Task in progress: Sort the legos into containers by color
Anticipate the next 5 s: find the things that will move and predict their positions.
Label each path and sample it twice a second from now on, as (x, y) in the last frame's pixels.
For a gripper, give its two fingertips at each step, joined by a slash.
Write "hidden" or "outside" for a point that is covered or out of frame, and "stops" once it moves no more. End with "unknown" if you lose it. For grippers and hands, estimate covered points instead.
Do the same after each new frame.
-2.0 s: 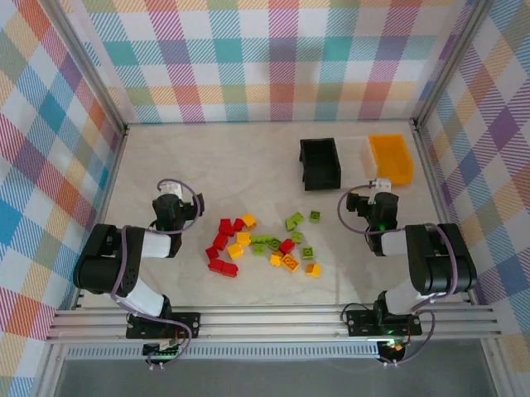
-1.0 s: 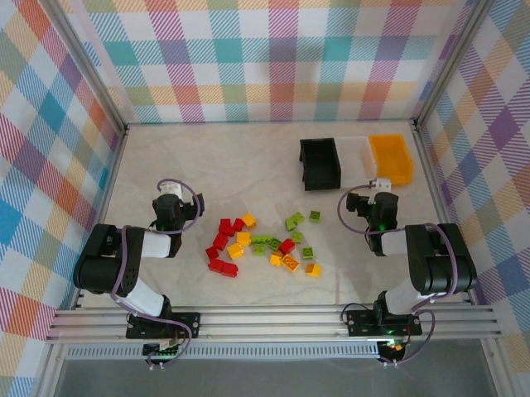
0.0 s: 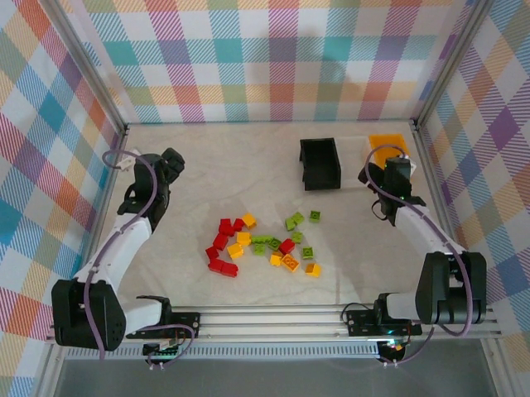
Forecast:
black bin: (320, 164) (320, 164) (292, 169) (264, 174) (243, 180) (237, 185) stops
white bin: (355, 161) (355, 161) (328, 168) (301, 175) (281, 181) (274, 185) stops
yellow bin: (391, 160) (391, 160) (364, 169) (337, 177) (318, 184) (312, 185) stops
robot's left gripper: (149, 177)/(169, 155) (180, 193)/(202, 176) (190, 210)/(214, 196) (181, 219)/(205, 205) (172, 228)/(196, 214) (172, 232)/(196, 218) (177, 236)/(202, 223) (193, 263)/(217, 256) (197, 255)/(220, 250) (205, 251)/(218, 248) (209, 234)/(217, 232)
robot's right gripper: (369, 171)/(393, 186) (334, 161)/(355, 168) (329, 168)/(335, 169) (284, 175)/(290, 175) (255, 188)/(261, 189) (250, 193)/(261, 193) (252, 198)/(273, 197) (282, 233)/(303, 232) (284, 232)/(305, 233) (287, 231)/(308, 232) (290, 230)/(311, 232)

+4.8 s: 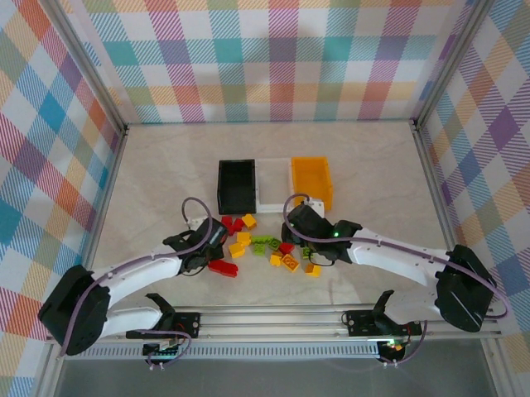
long yellow lego brick: (290, 263) (290, 263) (290, 263) (290, 263) hidden hidden hidden hidden (271, 184) stops
robot's left gripper: (206, 248)/(215, 246) (225, 193)/(234, 191) (229, 178)/(247, 175) (227, 183)/(257, 178) (206, 229)/(234, 223) (204, 231)/(233, 224) (198, 238)/(227, 232) (193, 250)/(223, 243) (195, 259)/(223, 255) (202, 235)/(226, 234) (209, 236)/(223, 236)
robot's right gripper: (288, 230)/(309, 231) (294, 234)/(315, 236) (303, 239)/(327, 242) (291, 253)/(314, 252) (279, 263)/(294, 258) (285, 268)/(293, 265) (267, 204)/(276, 203) (265, 181)/(283, 183) (261, 192)/(283, 192) (268, 199)/(290, 200) (269, 194)/(292, 195)

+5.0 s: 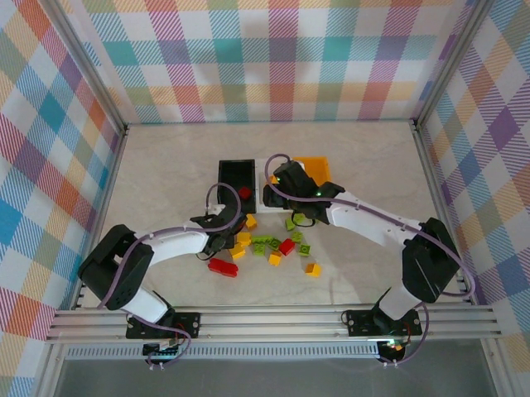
green lego brick: (291, 223) (291, 223) (291, 223) (291, 223) hidden hidden hidden hidden (309, 185) (314, 183) (314, 183)
robot's left gripper: (209, 236)/(223, 236) (212, 219)/(222, 218) (228, 181)/(237, 179) (223, 170)/(249, 165) (210, 221)/(240, 216) (197, 236)/(226, 228) (195, 238)/(225, 230) (193, 241)/(222, 234) (190, 245)/(219, 237) (190, 251)/(219, 244) (189, 258)/(218, 250)
robot's right gripper: (269, 194)/(292, 195) (277, 202)/(299, 204) (294, 222)/(316, 225) (295, 235)/(316, 238) (283, 221)/(298, 222) (286, 222)/(295, 222) (289, 218)/(295, 218) (302, 175)/(309, 176) (296, 170)/(316, 174) (299, 243)/(321, 244) (302, 267)/(323, 269)

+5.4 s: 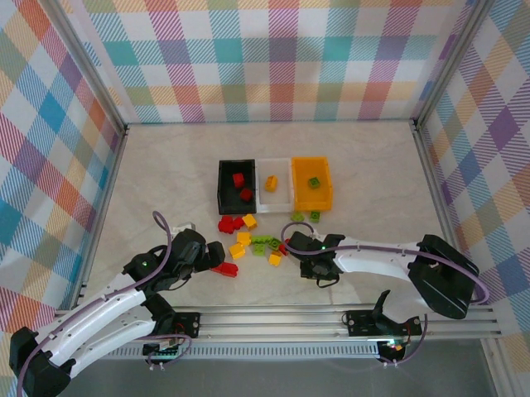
red lego brick: (216, 265) (216, 265) (216, 265) (216, 265) hidden (213, 256) (214, 256) hidden hidden (234, 192) (232, 191)
robot's left gripper: (189, 258)/(218, 250) (189, 258)/(218, 250) (189, 259)/(218, 251) (196, 258)/(224, 253) (194, 265)/(218, 257) (195, 252)/(223, 242) (207, 250)/(225, 245) (208, 252)/(222, 249) (213, 219)/(225, 217) (220, 178)/(239, 175) (219, 207)/(249, 206)
robot's right gripper: (308, 270)/(320, 271) (279, 219)/(290, 220) (262, 173)/(278, 174) (267, 183)/(288, 184) (280, 199)/(302, 202) (282, 199)/(304, 201) (286, 201)/(308, 204) (289, 201)/(311, 204) (291, 202)/(314, 206) (297, 210)/(319, 214) (300, 216)/(322, 221)

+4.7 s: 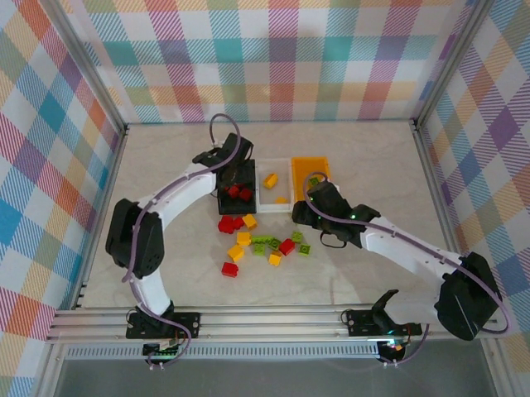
red lego brick: (229, 270) (229, 270) hidden hidden hidden (242, 185) (244, 182) (245, 183) (245, 184) hidden hidden
green lego brick: (304, 250) (304, 250) (304, 250) (304, 250) (304, 250) (304, 250) (306, 253) (316, 267) (325, 282) stops
green lego brick: (274, 244) (274, 244) (274, 244) (274, 244) (274, 244) (274, 244) hidden hidden (271, 233) stops
robot's left gripper: (219, 176)/(243, 172) (216, 246)/(246, 249) (215, 270)/(239, 272) (223, 259)/(236, 260) (226, 187)/(239, 184) (228, 171)/(251, 166) (220, 211)/(250, 206) (208, 233)/(236, 226) (201, 241)/(229, 234) (195, 253)/(222, 245) (205, 255)/(233, 251)
robot's right gripper: (299, 211)/(321, 216) (299, 217)/(321, 222) (299, 218)/(321, 223) (301, 218)/(322, 223) (301, 221)/(323, 226) (292, 232)/(314, 234) (274, 242)/(294, 238) (283, 247)/(297, 244) (274, 230)/(287, 228) (231, 184)/(243, 183) (234, 182)/(256, 181)

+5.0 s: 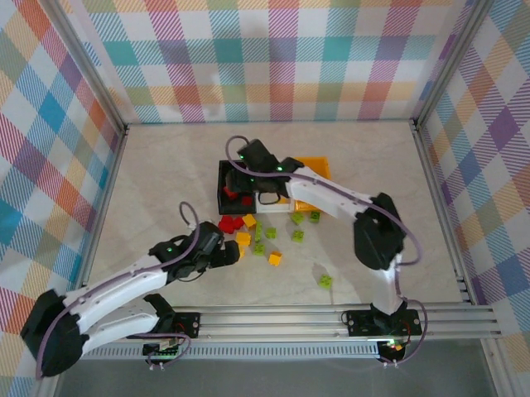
yellow lego brick: (236, 253) hidden hidden hidden hidden hidden hidden (280, 184) hidden hidden (281, 181)
yellow lego brick: (275, 259) (275, 259) (275, 259) (275, 259) (275, 259) (276, 259) (277, 259) (277, 260) hidden (272, 198) (272, 198)
robot's left gripper: (204, 255)/(233, 251) (221, 247)/(246, 249) (231, 248)/(244, 250) (252, 209)/(265, 210) (268, 177)/(285, 177) (251, 176)/(281, 174) (205, 230)/(234, 225) (197, 238)/(226, 231) (196, 248)/(224, 241) (196, 249)/(224, 242) (199, 253)/(227, 246)
robot's right gripper: (233, 182)/(255, 180) (264, 204)/(286, 204) (277, 203)/(299, 205) (292, 218)/(314, 221) (298, 234)/(320, 236) (280, 249)/(302, 248) (264, 252)/(284, 251) (275, 252)/(284, 252) (271, 184)/(280, 184) (278, 193)/(300, 195) (317, 275)/(340, 278)

